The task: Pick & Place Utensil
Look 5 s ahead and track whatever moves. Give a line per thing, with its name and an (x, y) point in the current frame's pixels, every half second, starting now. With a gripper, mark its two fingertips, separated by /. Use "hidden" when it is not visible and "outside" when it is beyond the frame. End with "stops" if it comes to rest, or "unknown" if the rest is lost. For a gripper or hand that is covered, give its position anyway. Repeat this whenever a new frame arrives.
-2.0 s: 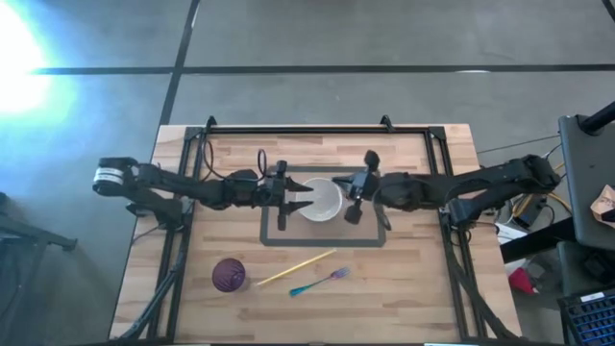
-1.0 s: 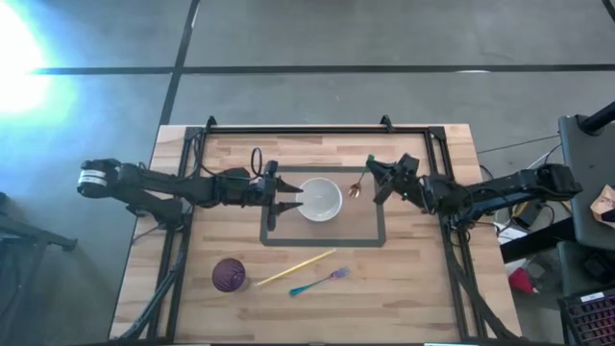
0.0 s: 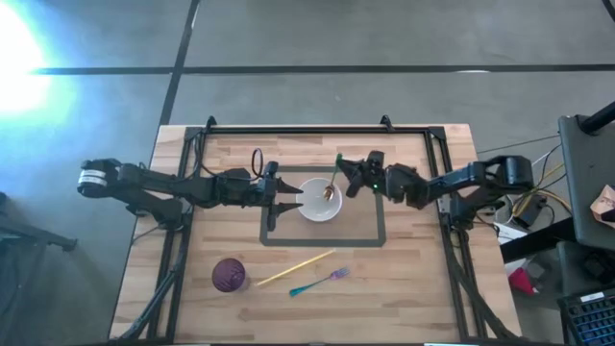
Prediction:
gold spoon with green handle: (333, 178) (328, 184) (329, 185) (330, 185) (331, 187) (331, 187) (331, 189) (330, 192) (329, 193) (326, 194) (324, 194)
robot's right gripper: (336, 160)/(336, 160) (328, 167)/(328, 167) (329, 167)/(329, 167) (332, 168)/(332, 167) (331, 171)/(331, 171) (331, 171)/(331, 171) (330, 172)/(331, 172) (331, 175)/(332, 174) stops

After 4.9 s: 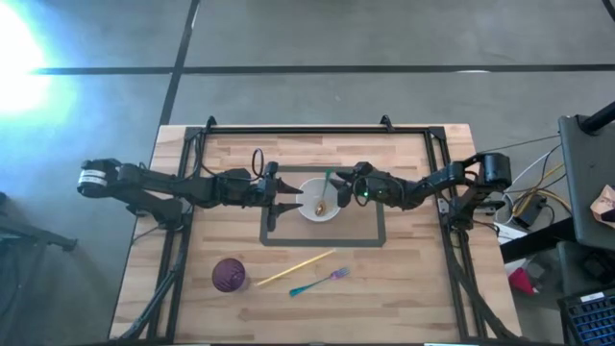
purple cup: (231, 276) (231, 276) (231, 276) (231, 276) (231, 276) (231, 276) (231, 276) (230, 275) (230, 272) (239, 256) (252, 211)
robot's left gripper: (303, 193)/(303, 204) (298, 195)/(297, 206) (280, 199)/(280, 210) (260, 217)/(258, 229) (244, 238)/(241, 250) (236, 252)/(234, 264) (233, 252)/(232, 264) (230, 253)/(230, 263) (229, 259)/(229, 259) (237, 241)/(237, 241) (245, 194)/(245, 194)
robot's right gripper: (329, 179)/(335, 173) (332, 178)/(339, 172) (347, 179)/(353, 171) stops

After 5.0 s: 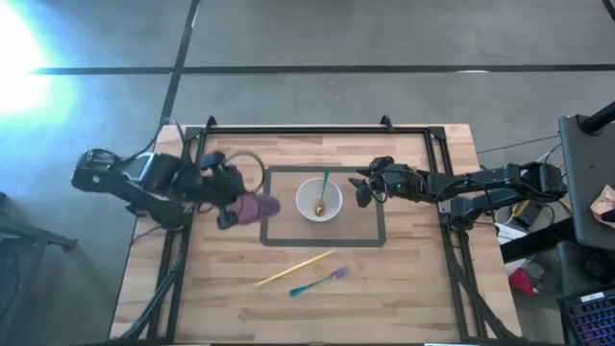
purple cup: (253, 208) (253, 159) (259, 156) (264, 157) (268, 164) (272, 171) (274, 175) stops
robot's left gripper: (245, 191)/(245, 191) (241, 146)/(241, 147) (249, 136)/(250, 137) (256, 148)/(256, 148) (267, 150)/(267, 150) (267, 159)/(267, 159) (267, 161)/(268, 161) (267, 161)/(269, 164) (267, 155)/(273, 162) (269, 145)/(274, 152) (269, 157)/(273, 166)

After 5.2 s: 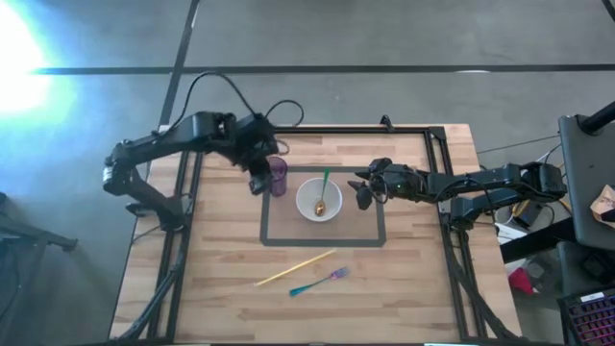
robot's left gripper: (268, 165)/(272, 176) (270, 198)/(272, 210) (281, 222)/(284, 234) (292, 238)/(293, 250) (301, 250)/(303, 261) (305, 254)/(307, 265) (302, 255)/(305, 266) (302, 256)/(305, 267) (302, 256)/(305, 267) (298, 257)/(300, 266) (295, 262)/(295, 263)

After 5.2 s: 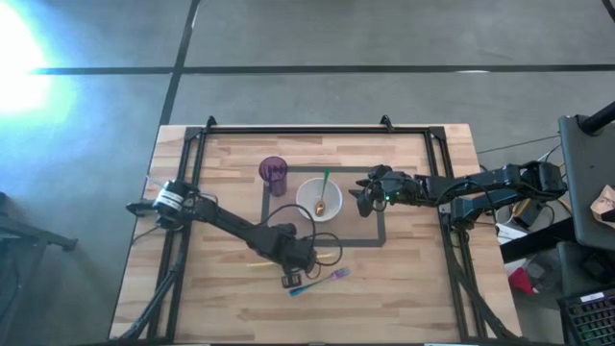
yellow straw: (290, 260) (289, 256) (291, 240) (287, 215) (286, 186) (279, 158) (269, 153) (272, 154) (281, 154) stops
robot's left gripper: (295, 262)/(295, 262) (295, 259)/(295, 259) (293, 239)/(293, 239) (292, 214)/(292, 214) (290, 183)/(290, 183) (281, 154)/(281, 154) (271, 151)/(271, 151) (272, 154)/(272, 154) (281, 156)/(281, 156) stops

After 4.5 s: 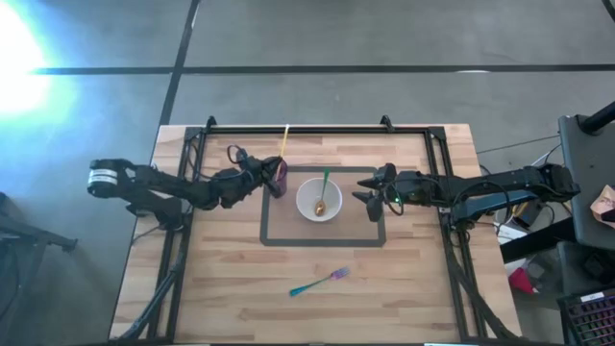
robot's left gripper: (282, 158)/(282, 158) (282, 159)/(282, 159) (282, 159)/(282, 159) (280, 157)/(284, 161) (276, 152)/(282, 158) (270, 154)/(275, 160) (276, 179)/(279, 186) (277, 201)/(278, 209) stops
robot's right gripper: (352, 193)/(357, 183) (352, 193)/(357, 184) (352, 193)/(357, 184) (352, 193)/(357, 184) (352, 193)/(357, 184) (351, 211)/(354, 201) (355, 239)/(356, 229) (346, 259)/(345, 246) (337, 272)/(334, 257) (329, 284)/(324, 270) (326, 294)/(319, 281)

